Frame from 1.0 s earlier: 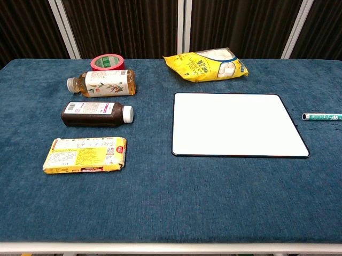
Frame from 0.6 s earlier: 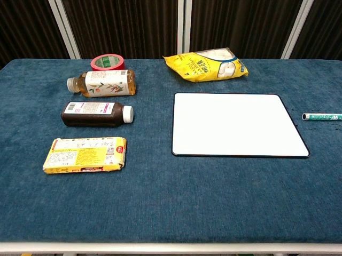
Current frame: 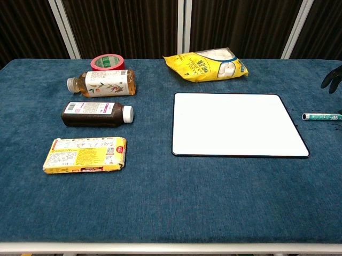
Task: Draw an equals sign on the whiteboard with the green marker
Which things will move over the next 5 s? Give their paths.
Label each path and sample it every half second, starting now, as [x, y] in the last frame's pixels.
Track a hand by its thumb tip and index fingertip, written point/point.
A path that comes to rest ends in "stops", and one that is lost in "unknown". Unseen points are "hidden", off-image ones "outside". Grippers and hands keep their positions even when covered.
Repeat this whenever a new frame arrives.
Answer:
green marker: [325, 117] [325, 117] [324, 115] [325, 115] [323, 113] [297, 96] [242, 65] [218, 85] [211, 91] [227, 93] [218, 91]
five-fingered robot hand: [338, 112]/[331, 92] [316, 121]/[315, 110] [314, 118]/[314, 111] [315, 119]/[315, 112] [313, 116]/[315, 109] [292, 95]/[293, 86] [245, 52]/[246, 40] [219, 73]/[222, 62] [212, 80]/[215, 70] [229, 82]/[231, 71] [220, 80]/[222, 69]

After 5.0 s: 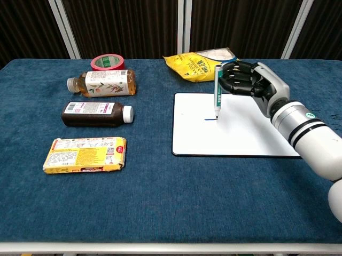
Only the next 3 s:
green marker: [218, 91] [205, 98] [238, 84] [283, 75] [331, 92] [322, 105] [309, 108]
five-fingered robot hand: [220, 80]/[222, 69] [206, 87]/[208, 76] [241, 74]/[244, 62] [282, 70]/[283, 60] [326, 98]/[325, 89] [316, 110]/[316, 102] [325, 102]/[307, 89]

